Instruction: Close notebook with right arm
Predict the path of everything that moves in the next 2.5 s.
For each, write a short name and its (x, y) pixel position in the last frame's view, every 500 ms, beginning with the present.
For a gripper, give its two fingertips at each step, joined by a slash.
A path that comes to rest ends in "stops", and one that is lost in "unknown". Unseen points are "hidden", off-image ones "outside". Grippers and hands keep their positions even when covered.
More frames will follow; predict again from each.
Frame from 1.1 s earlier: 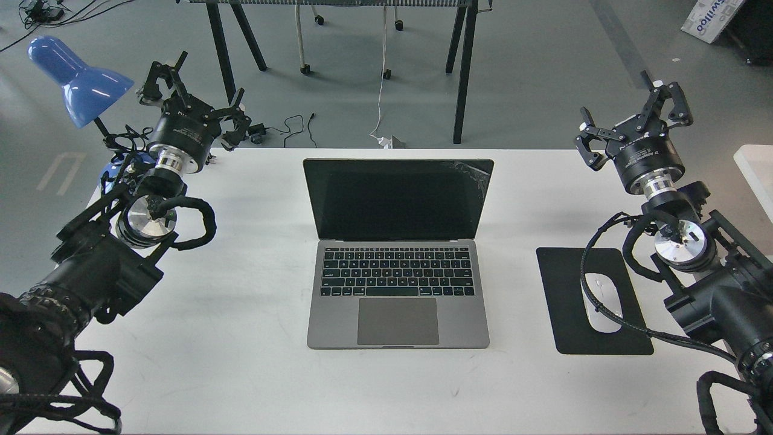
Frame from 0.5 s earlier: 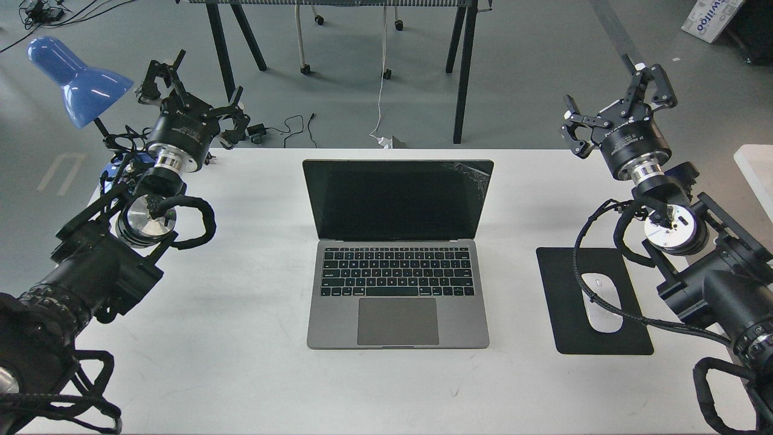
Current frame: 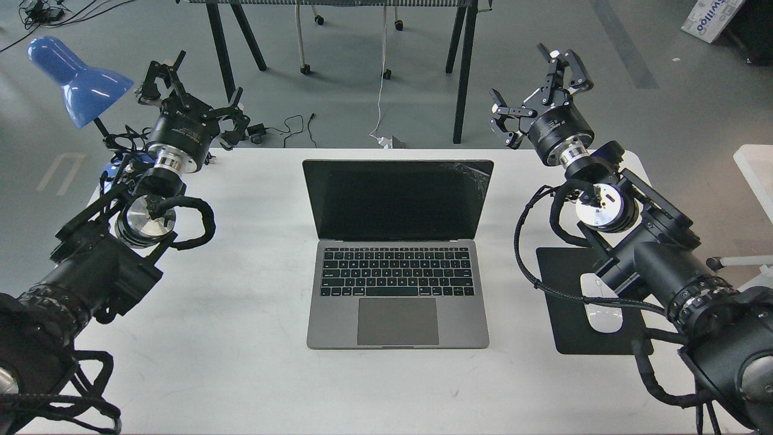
grey laptop: (397, 254) (397, 262) (397, 277) (397, 287) (397, 294) (397, 294)
robot's right gripper: (540, 48)/(495, 90) (476, 80)/(443, 127) (484, 146)/(458, 194) (453, 236)/(445, 284) (443, 283)/(449, 325) (503, 149)/(484, 195)

